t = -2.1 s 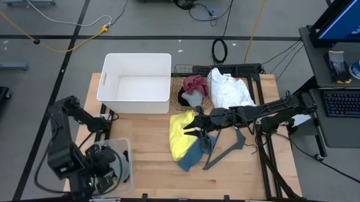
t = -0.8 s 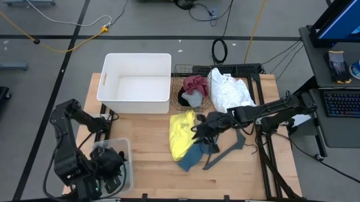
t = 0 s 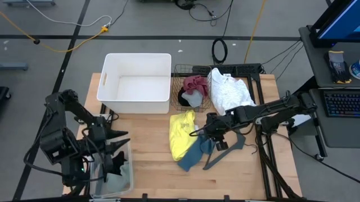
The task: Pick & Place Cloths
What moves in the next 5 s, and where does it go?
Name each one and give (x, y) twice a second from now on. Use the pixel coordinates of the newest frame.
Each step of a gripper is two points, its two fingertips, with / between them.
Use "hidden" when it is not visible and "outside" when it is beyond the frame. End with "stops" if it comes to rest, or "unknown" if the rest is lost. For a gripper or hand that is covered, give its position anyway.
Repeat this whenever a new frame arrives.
blue cloth: (196, 150) (196, 150) (196, 150) (196, 150) (197, 150) (197, 149) (198, 135) (190, 127) (181, 125) (178, 126) (178, 128)
robot's left gripper: (129, 132)/(131, 138) (133, 126)/(135, 132) (135, 124)/(138, 129) (135, 124)/(138, 129) (136, 122)/(139, 127) (137, 121)/(140, 125) (144, 125)/(147, 130) (153, 123)/(157, 131) (171, 127)/(174, 139) (183, 129)/(185, 141) (177, 128)/(180, 139)
robot's right gripper: (208, 139)/(207, 135) (210, 140)/(208, 131) (209, 140)/(207, 130) (209, 141)/(210, 132) (211, 134)/(212, 129) (209, 132)/(209, 132) (204, 121)/(204, 121) (199, 115)/(199, 115) (187, 118)/(187, 117) (183, 119)/(183, 119) (183, 122)/(183, 122)

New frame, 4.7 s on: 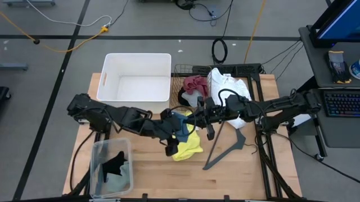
blue cloth: (179, 127) (177, 128) (183, 125) (183, 129) (181, 134) (166, 147) (150, 152) (130, 153) (114, 153) (112, 157) (112, 163)
robot's left gripper: (183, 128)/(186, 139) (177, 124)/(181, 135) (182, 120)/(186, 131) (185, 125)/(187, 132) (182, 132)/(183, 136) (171, 148)/(171, 149) (156, 158)/(156, 158) (136, 152)/(136, 152) (123, 152)/(123, 153) (117, 156)/(118, 156) (112, 163)/(113, 163)
robot's right gripper: (183, 120)/(183, 120) (183, 123)/(183, 123) (181, 126)/(181, 126) (181, 128)/(181, 128) (182, 132)/(182, 132) (185, 138)/(183, 134) stops

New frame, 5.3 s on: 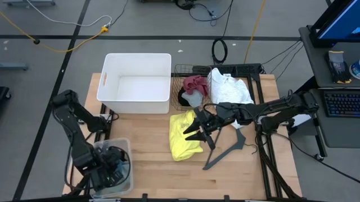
robot's left gripper: (112, 167)/(113, 167) (111, 165)/(113, 167) (97, 171)/(104, 179) (106, 169)/(113, 174) (126, 149)/(128, 156) (130, 135)/(132, 144) stops
robot's right gripper: (185, 139)/(184, 134) (185, 139)/(184, 134) (185, 139)/(184, 134) (185, 139)/(184, 134) (190, 140)/(189, 135) (198, 135)/(198, 131) (204, 134)/(204, 130) (217, 114)/(219, 110) (219, 106)/(222, 100) (220, 101)/(226, 92) (223, 106)/(230, 98)

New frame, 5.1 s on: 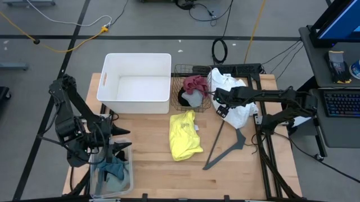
white cloth: (231, 98) (231, 98) (231, 98) (231, 98) (233, 97) (233, 91) (231, 77) (219, 63) (193, 70) (174, 82) (169, 90)
robot's left gripper: (131, 133)/(132, 144) (131, 133)/(132, 144) (131, 133)/(132, 144) (131, 133)/(132, 144) (131, 133)/(132, 143) (135, 128)/(137, 137) (140, 120)/(143, 129) (147, 109)/(151, 119) (154, 103)/(157, 112) (164, 103)/(163, 114) (172, 96)/(171, 107)
robot's right gripper: (223, 107)/(230, 99) (225, 109)/(233, 102) (227, 108)/(232, 105) (228, 106)/(229, 105) (229, 99)/(231, 99) (232, 88)/(233, 88) (235, 69)/(236, 69) (230, 59)/(231, 58) (205, 70)/(205, 69) (187, 83)/(188, 82) (179, 96)/(180, 94)

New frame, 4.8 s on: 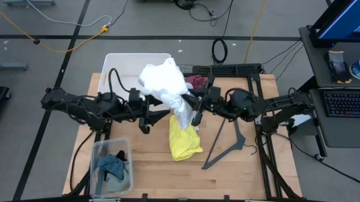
white cloth: (168, 89) (170, 91) (179, 93) (177, 93) (168, 88) (145, 73) (128, 61) (128, 62) (132, 70) (142, 78) (144, 83)
robot's left gripper: (170, 99)/(170, 110) (175, 95)/(174, 105) (178, 91)/(177, 100) (176, 97)/(176, 100) (161, 87)/(160, 91) (133, 67)/(133, 70) (128, 53)/(130, 56) (131, 50)/(134, 52) (137, 58)/(140, 59) (145, 70)/(148, 71) (147, 84)/(149, 84)
robot's right gripper: (181, 91)/(181, 89) (178, 97)/(179, 95) (173, 105)/(173, 103) (172, 107)/(173, 104) (172, 113)/(174, 107) (173, 120)/(175, 110) (176, 122)/(177, 116) (179, 124)/(180, 124) stops

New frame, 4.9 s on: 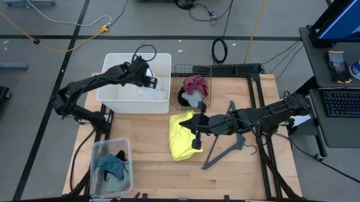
robot's left gripper: (147, 81)/(149, 81) (145, 86)/(152, 87) (146, 83)/(155, 85) (145, 69)/(151, 72) (152, 74)/(152, 85) (153, 90)/(151, 103) (153, 92)/(151, 106) (153, 92)/(151, 106) (153, 93)/(152, 107) (155, 95)/(153, 109) (160, 99)/(160, 110)
robot's right gripper: (180, 124)/(180, 124) (180, 124)/(180, 124) (183, 126)/(183, 124) (186, 139)/(185, 130) (192, 145)/(190, 134) (193, 142)/(191, 131) (188, 145)/(184, 134) (188, 143)/(185, 133) (189, 141)/(188, 139) (187, 143)/(187, 142) (182, 130)/(182, 129)

